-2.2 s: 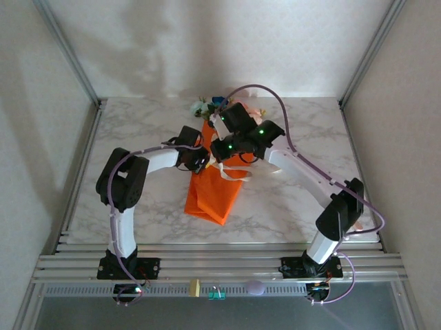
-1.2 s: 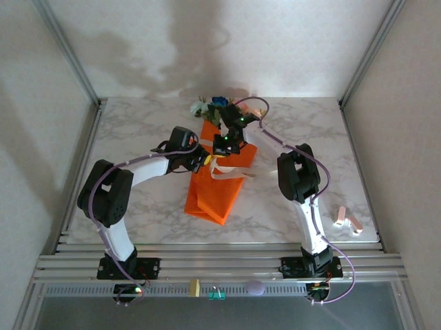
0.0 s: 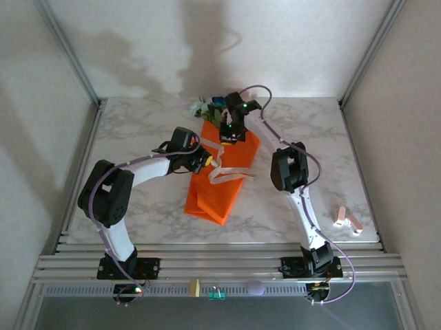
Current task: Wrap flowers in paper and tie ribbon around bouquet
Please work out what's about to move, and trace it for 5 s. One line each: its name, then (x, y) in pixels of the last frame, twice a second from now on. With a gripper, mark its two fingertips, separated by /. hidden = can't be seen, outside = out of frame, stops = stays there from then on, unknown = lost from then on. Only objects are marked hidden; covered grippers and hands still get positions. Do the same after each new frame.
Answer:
flower bouquet in orange paper: (223, 157) (214, 163) stops
cream satin ribbon: (228, 168) (223, 180) (223, 181) (223, 181) (222, 181) (222, 181) (219, 182) stops
robot's left gripper: (211, 159)/(211, 158) (211, 156)/(211, 156) (207, 161)/(207, 161) (204, 160)/(204, 160) (204, 161)/(204, 161) (204, 161)/(204, 161) (191, 168)/(197, 159) (198, 178)/(200, 175) (201, 175)/(205, 170) (200, 177)/(205, 171) (203, 173)/(204, 173)
robot's right gripper: (224, 143)/(225, 143) (215, 163)/(216, 164) (213, 161)/(218, 162) (207, 174)/(219, 171) (206, 178)/(218, 173) (210, 173)/(212, 172) (207, 179)/(207, 178) (212, 178)/(212, 178) stops

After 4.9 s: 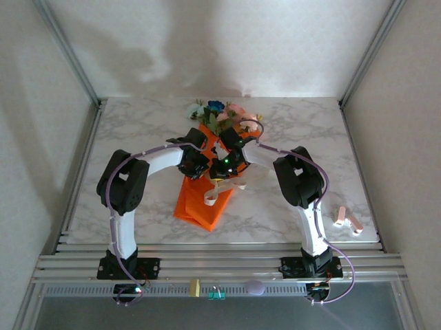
cream satin ribbon: (220, 184) (220, 184) (220, 184) (220, 184) (220, 184) (220, 173) (219, 163) (217, 165) stops
robot's left gripper: (203, 174)/(205, 172) (200, 175)/(200, 175) (192, 176)/(192, 176) (191, 175)/(191, 175) (191, 175)/(191, 175) (168, 162)/(168, 162) (140, 159)/(140, 159) (142, 175)/(145, 163) (150, 163)/(153, 142) (178, 175)/(182, 157) (182, 175)/(185, 163)
robot's right gripper: (211, 179)/(211, 179) (210, 177)/(213, 177) (226, 162)/(236, 166) (245, 174)/(253, 182) (249, 177)/(251, 179) (268, 158)/(268, 158) (289, 159)/(289, 159) (284, 169)/(284, 169) (280, 171)/(281, 172) (272, 169)/(277, 174) (243, 163)/(247, 171)

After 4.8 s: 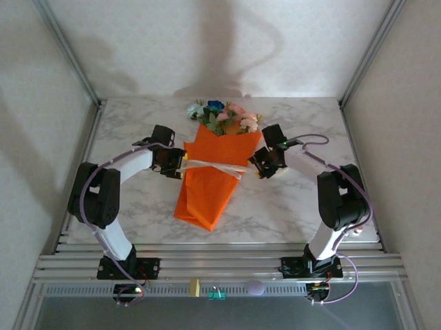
flower bouquet in orange paper: (216, 161) (216, 161) (216, 161) (216, 161) (219, 160) (222, 160) (224, 160) (226, 161) stops
cream satin ribbon: (216, 167) (216, 168) (216, 170) (216, 170) (219, 170) (224, 171) (226, 173) (227, 175) stops
robot's left gripper: (183, 173)/(185, 160) (182, 175)/(184, 165) (181, 174)/(182, 169) (178, 170)/(178, 170) (159, 164)/(159, 164) (153, 169)/(153, 169) (148, 171)/(148, 171) (147, 174)/(147, 174) (144, 174)/(144, 174) stops
robot's right gripper: (251, 164)/(256, 172) (242, 164)/(245, 173) (242, 169)/(243, 170) (245, 168)/(245, 168) (261, 164)/(261, 164) (290, 178)/(290, 179) (303, 179)/(303, 180) (308, 178)/(309, 178) (314, 176)/(314, 176) (319, 177)/(319, 177) (323, 178)/(322, 178)

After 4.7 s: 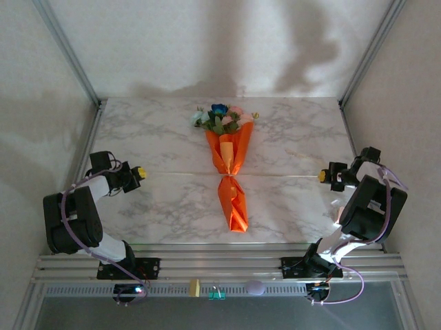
cream satin ribbon: (230, 175) (230, 176) (229, 177) (230, 178) (231, 179) (236, 179) (246, 180) stops
robot's left gripper: (143, 173)/(143, 173) (142, 172)/(142, 171) (140, 173)/(140, 173) (139, 174)/(139, 174) (140, 166)/(140, 166) (190, 147)/(190, 147) (218, 141)/(218, 141) (239, 147)/(239, 147) (247, 159)/(249, 150) (223, 164)/(228, 144) (213, 178)/(213, 160)
robot's right gripper: (321, 177)/(321, 177) (324, 179)/(324, 179) (323, 181)/(323, 182) (325, 183)/(325, 183) (319, 180)/(319, 180) (307, 172)/(307, 173) (301, 172)/(305, 177) (271, 156)/(276, 161) (266, 156)/(271, 160) (252, 163)/(259, 167) (248, 163)/(248, 163)

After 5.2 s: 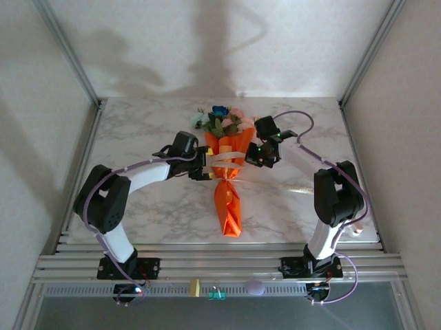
robot's left gripper: (212, 173)/(211, 155) (212, 167)/(211, 153) (215, 170)/(216, 155) (223, 172)/(224, 154) (231, 147)/(238, 133) (244, 149)/(254, 146) (248, 149)/(258, 149) (250, 151)/(260, 152) (249, 153)/(261, 155) (250, 167)/(262, 178) (269, 171)/(280, 187)
robot's right gripper: (250, 162)/(250, 162) (256, 164)/(257, 165) (252, 160)/(257, 162) (254, 155)/(263, 160) (307, 184)/(313, 193) (310, 190)/(314, 198) (314, 182)/(319, 194) (313, 188)/(314, 190) (293, 175)/(293, 175) (289, 171)/(289, 172) (286, 174)/(286, 174)

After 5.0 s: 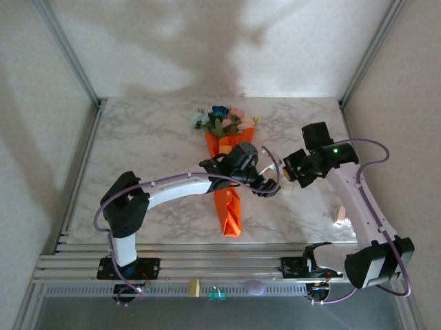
cream satin ribbon: (245, 175) (243, 174) (236, 170) (229, 168) (227, 167) stops
robot's left gripper: (270, 171)/(280, 186) (275, 176)/(275, 176) (243, 164)/(243, 164) (232, 156)/(232, 156) (230, 152)/(230, 152) (226, 150)/(226, 150) (226, 149)/(226, 149) (224, 149)/(224, 149) (223, 148)/(223, 148) stops
robot's right gripper: (286, 174)/(286, 174) (283, 175)/(283, 176) (265, 161)/(275, 164) (229, 170)/(245, 159) (225, 160)/(238, 150) (230, 157)/(238, 152) (233, 158)/(235, 157) (234, 158)/(245, 152) (227, 163)/(238, 155) (224, 164)/(235, 155) (225, 157)/(227, 155)

